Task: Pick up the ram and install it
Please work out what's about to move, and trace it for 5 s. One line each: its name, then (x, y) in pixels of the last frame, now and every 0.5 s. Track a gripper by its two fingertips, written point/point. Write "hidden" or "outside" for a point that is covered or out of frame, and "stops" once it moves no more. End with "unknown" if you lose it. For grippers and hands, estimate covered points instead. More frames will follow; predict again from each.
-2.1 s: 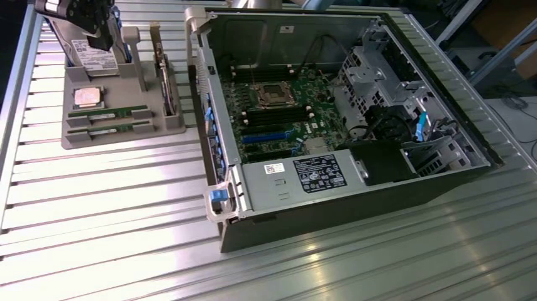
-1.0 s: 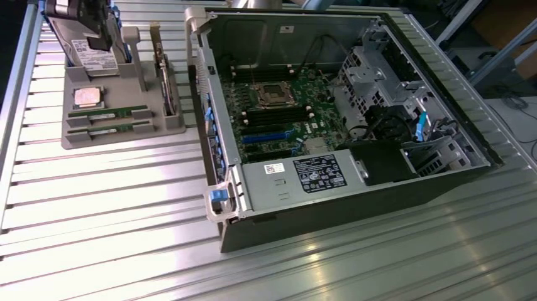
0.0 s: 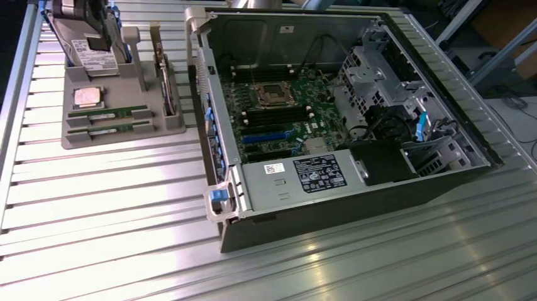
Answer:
black robot gripper: (98, 48)/(100, 29) (98, 49)/(100, 30) (98, 50)/(100, 31) (99, 53)/(100, 34) (100, 55)/(101, 36) (100, 56)/(101, 37) (101, 58)/(101, 38) (101, 60)/(102, 40) (102, 62)/(103, 43) stops

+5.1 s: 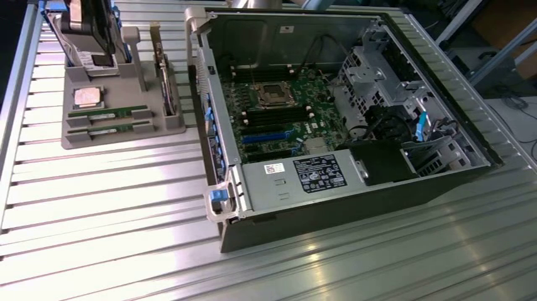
black robot gripper: (103, 65)/(104, 46) (104, 66)/(104, 47) (104, 68)/(104, 48) (105, 69)/(105, 49) (105, 70)/(105, 51) (105, 71)/(105, 52) (106, 72)/(106, 53) (107, 74)/(107, 55) stops

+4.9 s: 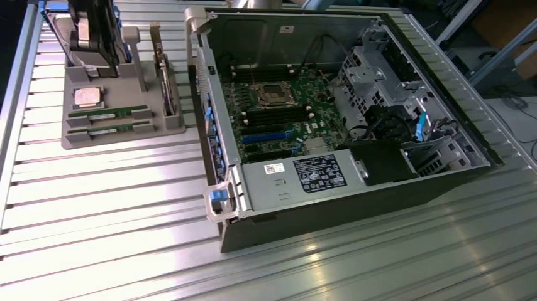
black robot gripper: (108, 77)/(108, 58) (109, 78)/(109, 59) (110, 80)/(110, 60) (110, 81)/(110, 61) (111, 81)/(110, 62) (111, 82)/(110, 63) (111, 83)/(111, 64) (112, 84)/(111, 65) stops

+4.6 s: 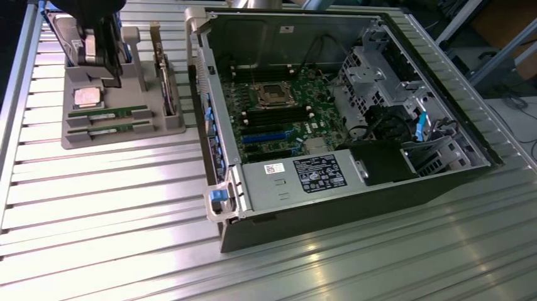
black robot gripper: (112, 87)/(112, 68) (113, 88)/(112, 69) (113, 89)/(112, 71) (113, 91)/(113, 71) (114, 92)/(113, 73) (115, 93)/(114, 74) (115, 94)/(114, 76) (116, 95)/(115, 77) (117, 97)/(116, 79) stops

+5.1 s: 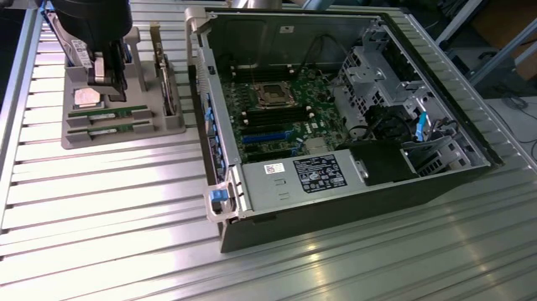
black robot gripper: (117, 101)/(117, 83) (118, 103)/(117, 84) (119, 104)/(118, 86) (119, 105)/(119, 87) (120, 107)/(119, 89) (119, 109)/(118, 90) (119, 110)/(118, 92) (120, 112)/(119, 94) stops

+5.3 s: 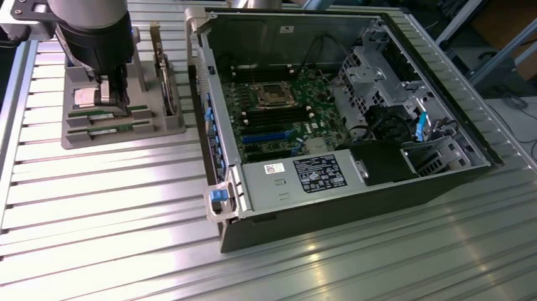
black robot gripper: (121, 115)/(120, 97) (121, 117)/(120, 99) (122, 118)/(121, 100) (122, 120)/(121, 101) (122, 121)/(121, 103) (122, 122)/(122, 104) (122, 124)/(122, 106) (120, 125)/(120, 107) (118, 126)/(117, 108) (118, 130)/(117, 111) (116, 131)/(116, 112)

